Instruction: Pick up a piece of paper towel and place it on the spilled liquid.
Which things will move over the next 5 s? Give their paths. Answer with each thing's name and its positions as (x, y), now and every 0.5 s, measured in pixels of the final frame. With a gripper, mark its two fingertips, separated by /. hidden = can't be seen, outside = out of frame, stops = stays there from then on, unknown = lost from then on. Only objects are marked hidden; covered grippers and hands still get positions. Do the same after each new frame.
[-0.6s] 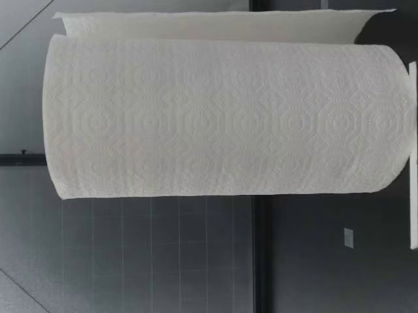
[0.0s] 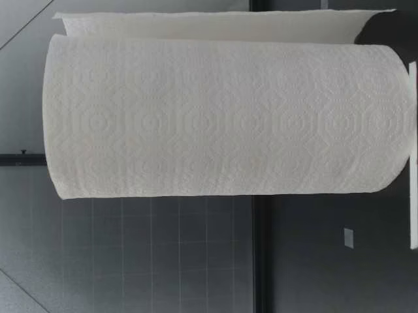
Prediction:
white paper towel sheet: (212, 27) (212, 27) (212, 27) (212, 27) (212, 27) (213, 25) (215, 20) (216, 18) (258, 15) (324, 9) (301, 8)
left gripper: outside outside outside (50, 147)/(57, 156) (50, 147)/(57, 157) (50, 149)/(57, 158) (50, 151)/(57, 161) (50, 151)/(57, 161) (51, 155)/(58, 164) (51, 156)/(59, 166) (48, 159)/(56, 168)
right gripper: outside outside outside outside (184, 37)/(179, 28) (181, 37)/(178, 33) (180, 36)/(177, 32) (183, 29)/(180, 25) (192, 5)/(189, 2) outside outside

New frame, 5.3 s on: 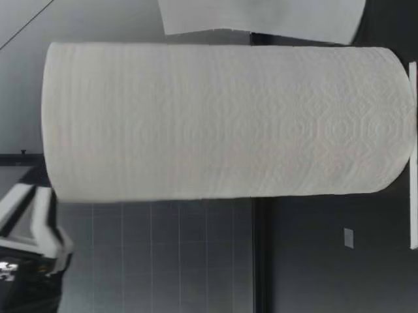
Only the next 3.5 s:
white paper towel sheet: (268, 13) (263, 27) (278, 29) (293, 29) (303, 29) stops
right gripper: outside outside (243, 17)/(153, 27) (243, 37)/(149, 39) (233, 29)/(138, 29) (215, 2)/(122, 2) outside outside

